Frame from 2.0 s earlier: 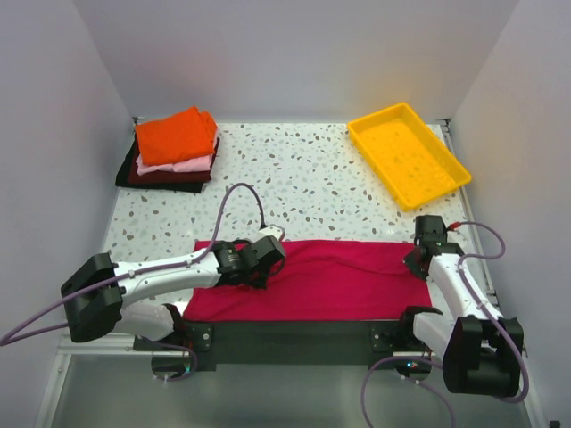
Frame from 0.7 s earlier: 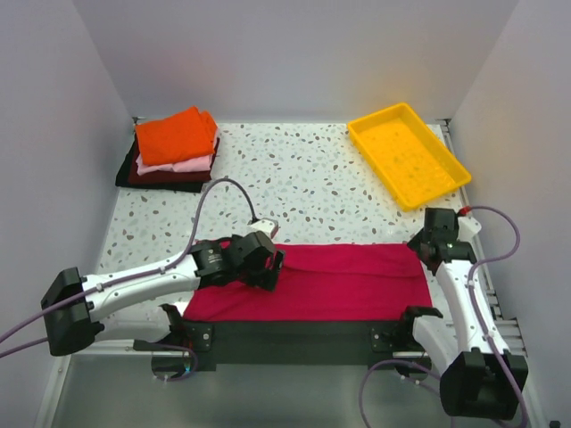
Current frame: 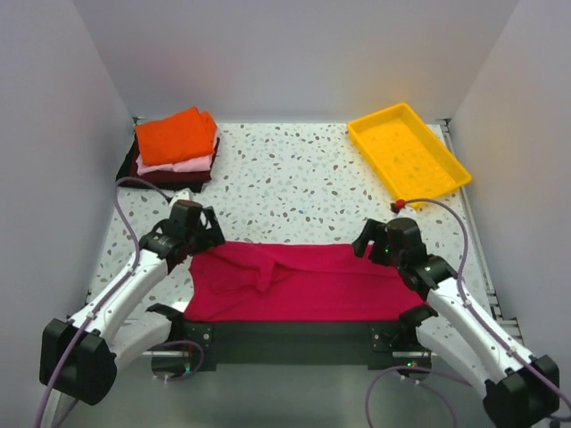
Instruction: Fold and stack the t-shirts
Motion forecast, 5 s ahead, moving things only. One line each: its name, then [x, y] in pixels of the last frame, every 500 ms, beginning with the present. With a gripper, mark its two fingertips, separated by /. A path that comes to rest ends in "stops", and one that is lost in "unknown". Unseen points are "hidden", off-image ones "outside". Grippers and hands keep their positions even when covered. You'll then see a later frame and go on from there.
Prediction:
robot's left gripper: [192, 247]/[221, 237] [193, 243]/[217, 232] [197, 242]/[214, 234] [197, 242]/[213, 235] [197, 242]/[212, 235] [200, 240]/[207, 237] [203, 237]/[208, 234] [201, 233]/[208, 230] [198, 231]/[206, 227] stops
robot's right gripper: [353, 245]/[376, 251] [287, 267]/[309, 264] [258, 272]/[278, 269] [252, 285]/[271, 282] [259, 287]/[262, 286] [266, 284]/[266, 284] [280, 286]/[295, 283] [222, 292]/[237, 282] [223, 299]/[235, 289] [220, 294]/[232, 285] [226, 284]/[226, 284]

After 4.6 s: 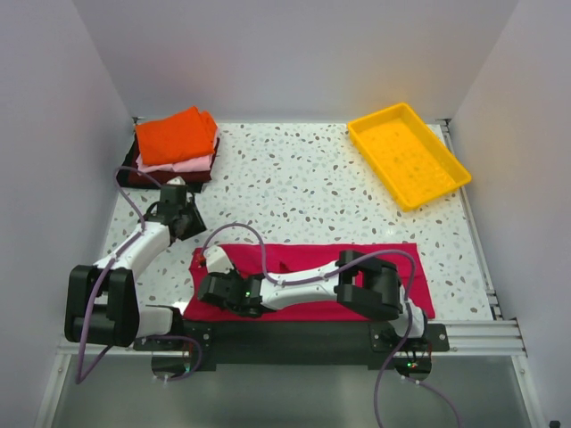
robot's right gripper: [221, 291]/[231, 284] [226, 283]/[226, 283] [225, 281]/[225, 281] [220, 288]/[229, 281] [213, 285]/[225, 276] [221, 278]/[226, 274] stops

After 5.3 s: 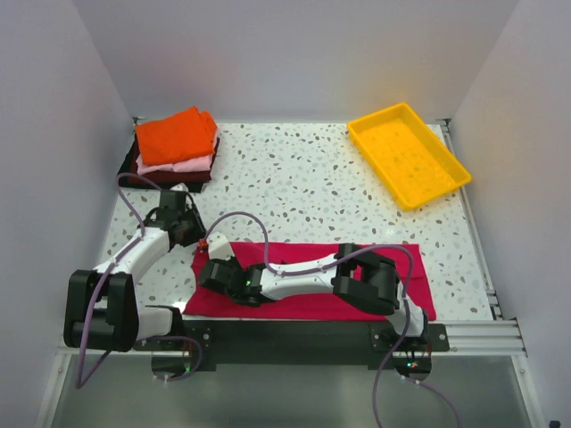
crimson t-shirt: [309, 282] [309, 282] [309, 282] [309, 282] [309, 282] [309, 282] [309, 282] [309, 282] [309, 282] [309, 279] [311, 269]
robot's left gripper: [200, 238]/[208, 235] [201, 238]/[208, 235] [200, 237]/[207, 234] [200, 238]/[207, 235] [199, 238]/[207, 235] [199, 238]/[206, 235] [190, 231]/[198, 228] [212, 241]/[219, 238] [217, 256]/[223, 253] [222, 254]/[228, 252] [232, 227]/[238, 225]
robot's right gripper: [223, 273]/[226, 271] [224, 271]/[224, 271] [222, 275]/[222, 275] [227, 287]/[227, 287] [226, 296]/[226, 296] [222, 307]/[231, 298] [244, 271]/[267, 258] [275, 245]/[297, 238] [269, 255]/[280, 251] [265, 265]/[272, 261] [270, 252]/[278, 249]

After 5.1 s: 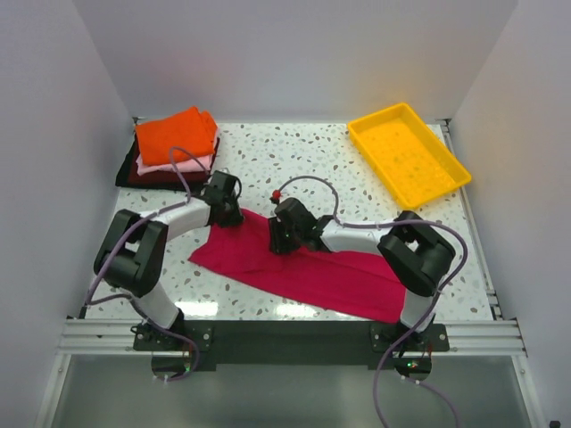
crimson t-shirt: [311, 267] [319, 254] [329, 246] [329, 246] [328, 246] [324, 244] [318, 242] [311, 238] [310, 237] [309, 236] [306, 233]
robot's left gripper: [235, 222]/[240, 221] [251, 188]/[256, 187] [259, 163]/[264, 162] [250, 192]/[256, 191] [250, 216]/[256, 215] [253, 201]/[258, 200] [255, 174]/[261, 173] [261, 160]/[266, 159] [271, 173]/[277, 173] [278, 205]/[284, 204] [280, 210]/[285, 209]
robot's right gripper: [271, 248]/[279, 246] [282, 227]/[290, 226] [300, 217]/[321, 216] [324, 239]/[351, 236] [333, 264]/[361, 263] [320, 259]/[346, 260] [292, 267]/[319, 265] [291, 262]/[320, 259] [315, 271]/[344, 268] [315, 275]/[342, 272] [302, 266]/[328, 265]

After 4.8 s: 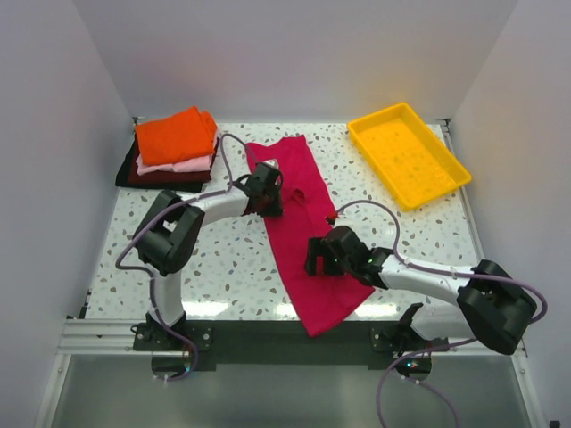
crimson t-shirt: [308, 235] [302, 229] [295, 225] [292, 230] [290, 232] stops
robot's left gripper: [277, 213]/[283, 212] [282, 201]/[288, 200] [273, 190]/[278, 189] [264, 199]/[272, 198] [244, 235]/[255, 234] [240, 275]/[250, 274] [245, 301]/[255, 301] [248, 313]/[258, 312] [248, 321]/[256, 321] [253, 324]/[253, 324] [260, 326]/[260, 326]
robot's right gripper: [305, 268]/[331, 266] [300, 268]/[326, 268] [292, 271]/[318, 270] [283, 281]/[309, 278] [308, 283]/[337, 281] [328, 306]/[346, 305] [327, 318]/[339, 316] [329, 319]/[330, 319] stops

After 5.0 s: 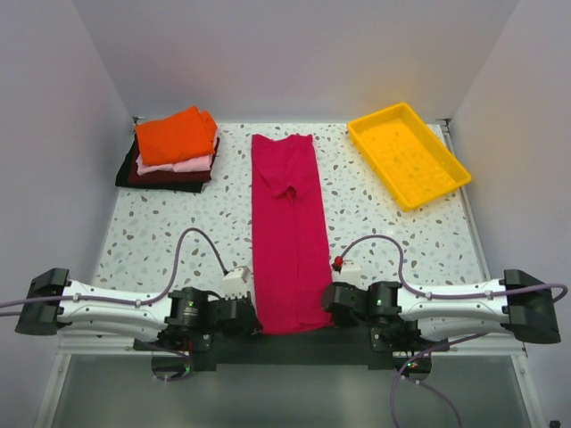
crimson t-shirt: [290, 235] [289, 228] [288, 215] [288, 205] [289, 199] stops
robot's left gripper: [261, 326]/[261, 326] [265, 300]/[265, 300] [261, 266]/[261, 266] [258, 235]/[258, 235] [258, 210]/[258, 210] [248, 198]/[266, 193] [241, 211]/[263, 206] [238, 243]/[260, 239] [237, 248]/[258, 244] [242, 252]/[259, 249] [247, 253]/[258, 251]
robot's right gripper: [332, 319]/[333, 319] [326, 296]/[326, 296] [326, 264]/[326, 264] [324, 227]/[324, 227] [326, 207]/[326, 207] [312, 190]/[332, 190] [315, 203]/[339, 203] [326, 237]/[347, 238] [321, 246]/[337, 247] [324, 246]/[329, 246] [324, 247]/[329, 247]

